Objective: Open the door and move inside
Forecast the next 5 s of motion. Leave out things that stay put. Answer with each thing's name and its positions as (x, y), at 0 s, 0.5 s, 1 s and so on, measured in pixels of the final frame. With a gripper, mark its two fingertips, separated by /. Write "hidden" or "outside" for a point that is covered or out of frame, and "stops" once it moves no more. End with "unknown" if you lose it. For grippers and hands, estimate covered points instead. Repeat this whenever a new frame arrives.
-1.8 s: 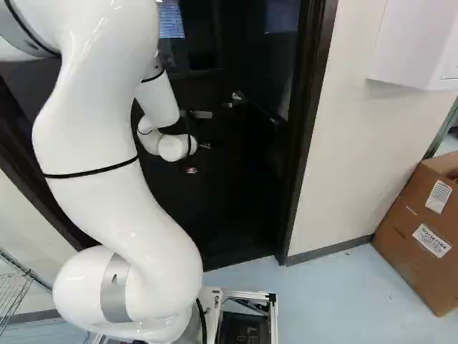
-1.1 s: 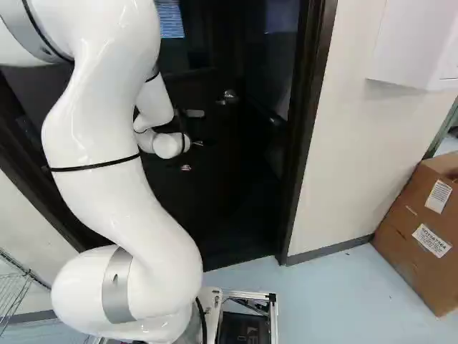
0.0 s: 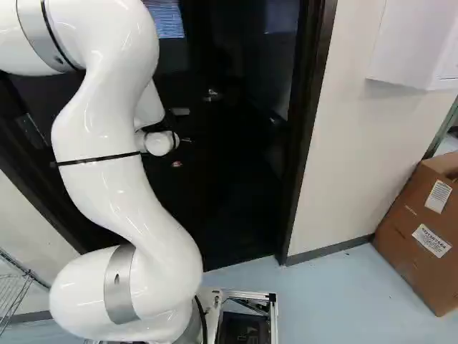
dark door with metal handle: (145, 118) (139, 118) (133, 118) (127, 118) (121, 119) (114, 119) (108, 120) (103, 121) (98, 122) (94, 122) (92, 123)
robot gripper: (177, 128)/(196, 130) (171, 127)/(189, 129) (164, 127)/(182, 129) (157, 127)/(175, 129) (150, 127)/(168, 130) (144, 128)/(161, 130) (137, 128)/(155, 130) (134, 129)/(151, 130) (130, 129)/(147, 130) (131, 129)/(148, 130) (136, 129)/(153, 130)

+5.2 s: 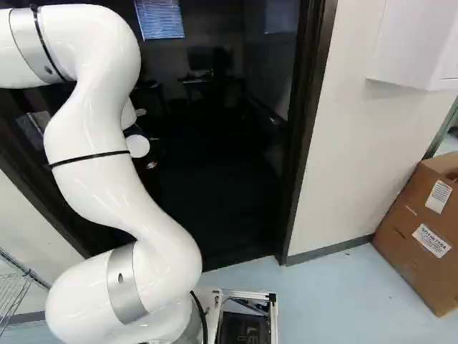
dark door with metal handle: (91, 123) (90, 124) (88, 124) (88, 125) (88, 125) (88, 125) (88, 125) (88, 125) (88, 125) (87, 126) (81, 130)
robot gripper: (138, 129)/(156, 130) (145, 129)/(163, 130) (151, 129)/(170, 131) (155, 130)/(175, 131) (163, 130)/(183, 132) (176, 134)/(199, 137) (188, 143)/(214, 146) (196, 151)/(223, 155) (199, 156)/(228, 160) stops

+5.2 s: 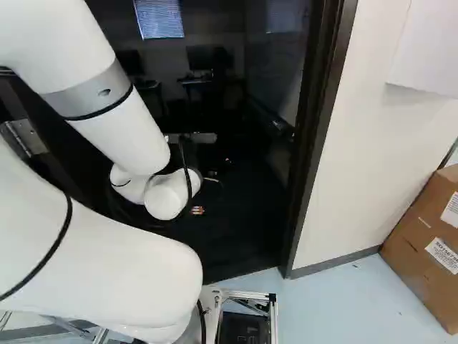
dark door with metal handle: (79, 132) (72, 138) (69, 147) (69, 157) (68, 165) (66, 173) (63, 178) (59, 183) (54, 192) (49, 203) (43, 217)

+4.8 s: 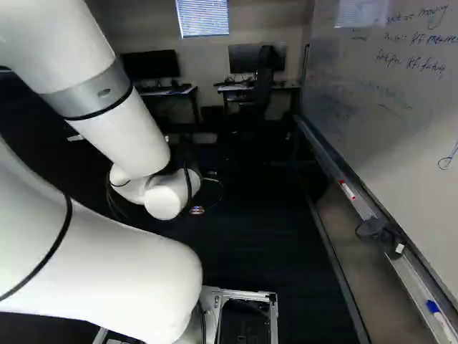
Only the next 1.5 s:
dark door with metal handle: (46, 209) (39, 229) (33, 251) (27, 283)

